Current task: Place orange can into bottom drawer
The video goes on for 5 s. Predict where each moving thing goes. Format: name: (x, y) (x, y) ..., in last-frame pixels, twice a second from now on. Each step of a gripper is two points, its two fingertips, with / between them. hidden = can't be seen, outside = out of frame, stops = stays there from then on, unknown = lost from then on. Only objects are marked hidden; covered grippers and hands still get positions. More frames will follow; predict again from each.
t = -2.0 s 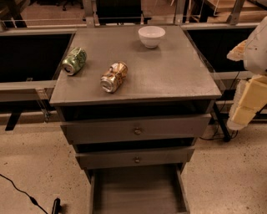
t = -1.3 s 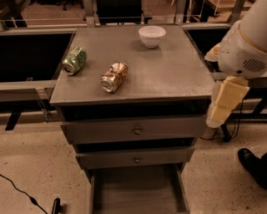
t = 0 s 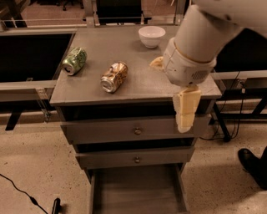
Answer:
orange can: (114, 77) (114, 77) (114, 77) (115, 77) (119, 79) (117, 78) (120, 73) (139, 69) (145, 84) (151, 98) (153, 103)
robot gripper with yellow fingers: (150, 65)/(184, 131) (127, 56)/(173, 99) (109, 49)/(161, 74) (105, 57)/(150, 74) (109, 73)/(132, 82) (108, 71)/(129, 82) (112, 65)/(132, 79) (134, 61)/(152, 78) (144, 76)/(158, 92) (154, 92)/(164, 107) (157, 97)/(166, 111)

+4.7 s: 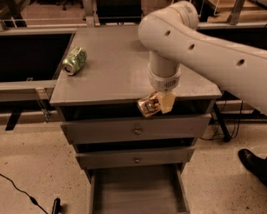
orange can: (153, 103) (153, 103) (152, 102) (157, 107) (173, 119) (184, 136) (183, 137) (183, 138) (180, 141) (182, 143) (175, 153)
robot gripper with yellow fingers: (158, 98)/(166, 112) (157, 97)/(166, 111) (157, 97)/(165, 111) (161, 101)/(169, 116) (172, 114)/(182, 129) (182, 131)/(192, 147) (181, 132)/(190, 149) (182, 133)/(190, 150) (181, 134)/(186, 152) (183, 135)/(188, 154) (178, 145)/(181, 164)

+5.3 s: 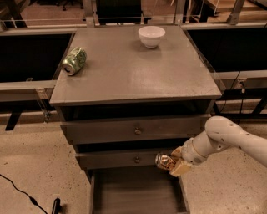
orange can: (167, 163) (168, 163) (169, 165) (165, 170) (162, 175) (159, 179) (158, 181) (157, 183) (155, 185) (154, 186) (153, 186)
robot gripper with yellow fingers: (172, 155)/(173, 174) (172, 156)/(173, 175) (172, 158)/(172, 176) (168, 163)/(168, 181) (165, 168)/(165, 186) (162, 172)/(162, 190) (162, 174)/(160, 192) (161, 177)/(159, 194) (160, 179)/(157, 196) (159, 180)/(156, 197) (158, 180)/(155, 197)

